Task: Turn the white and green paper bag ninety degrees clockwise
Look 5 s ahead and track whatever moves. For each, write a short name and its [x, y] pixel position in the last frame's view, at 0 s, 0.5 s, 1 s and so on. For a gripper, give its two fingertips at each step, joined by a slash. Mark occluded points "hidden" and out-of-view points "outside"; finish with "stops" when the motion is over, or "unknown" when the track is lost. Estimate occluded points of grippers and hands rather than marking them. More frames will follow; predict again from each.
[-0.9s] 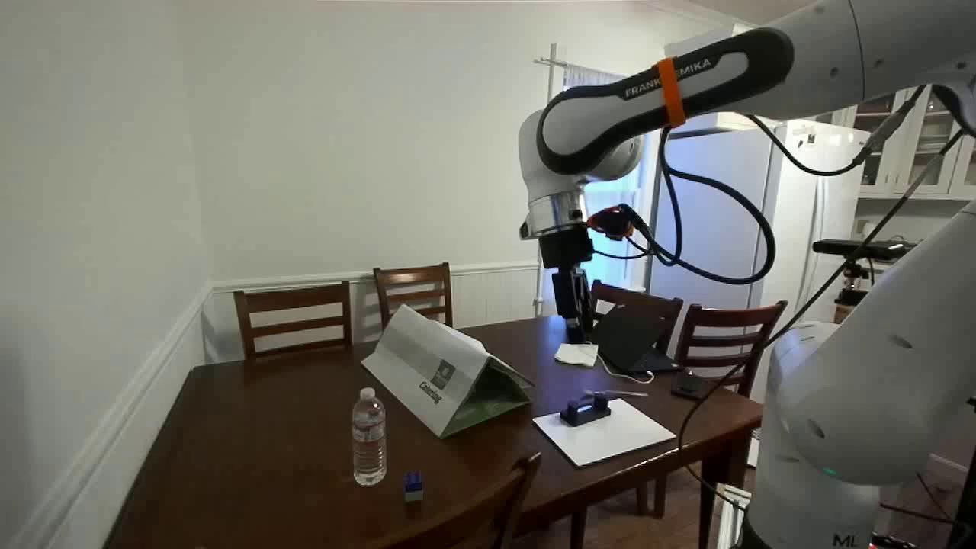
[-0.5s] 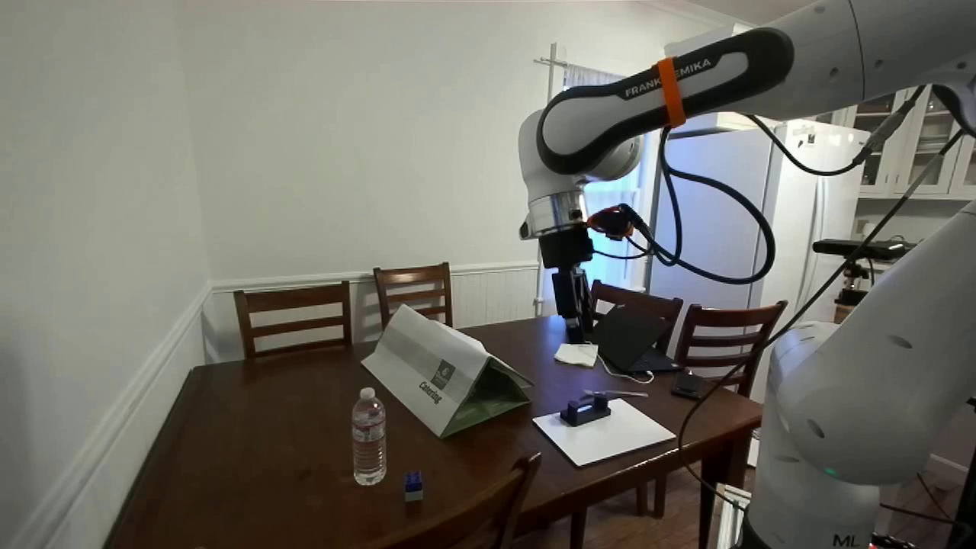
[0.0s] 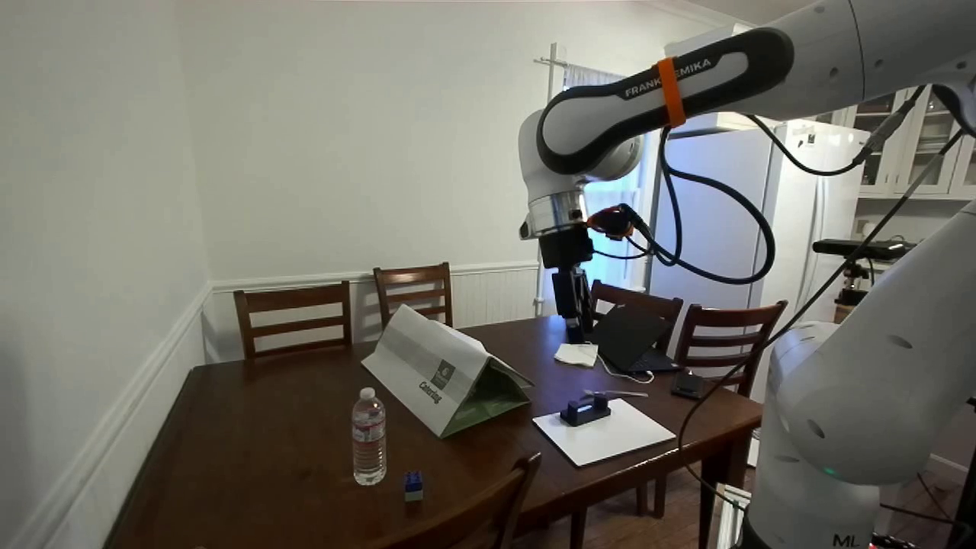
gripper: [587, 332]/[577, 343] [527, 327]/[510, 338] [488, 321]/[465, 331] [477, 319]/[452, 327] [483, 319]/[457, 326] [480, 336]/[454, 341] [472, 348]/[459, 351] [461, 350]/[460, 350] [457, 351]/[457, 351] [443, 340]/[442, 340] [441, 340]/[440, 340]

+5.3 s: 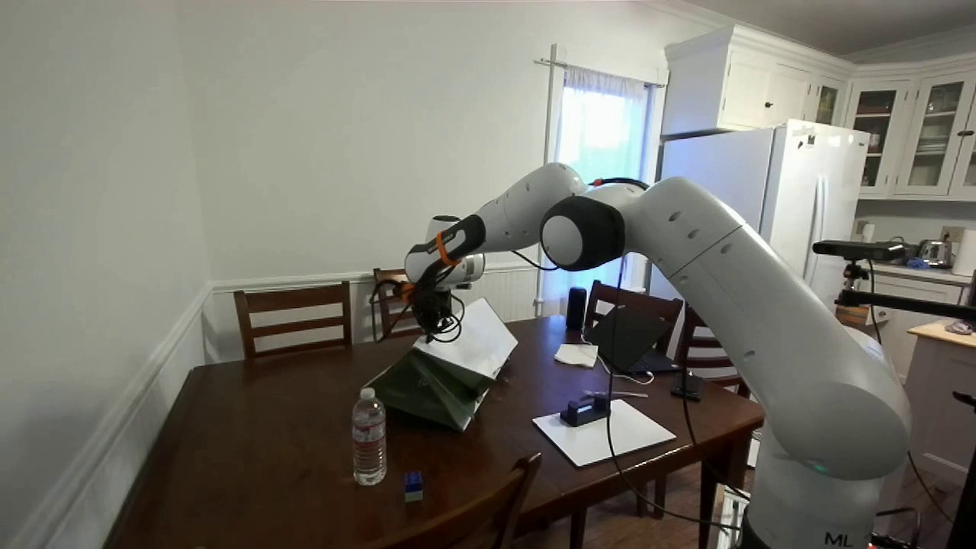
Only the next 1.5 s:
white and green paper bag: [448, 368] [434, 363] [428, 355] [427, 352]
gripper: [429, 340]/[429, 340] [405, 339]/[404, 338] [395, 325]/[394, 324] [385, 326]/[382, 312]

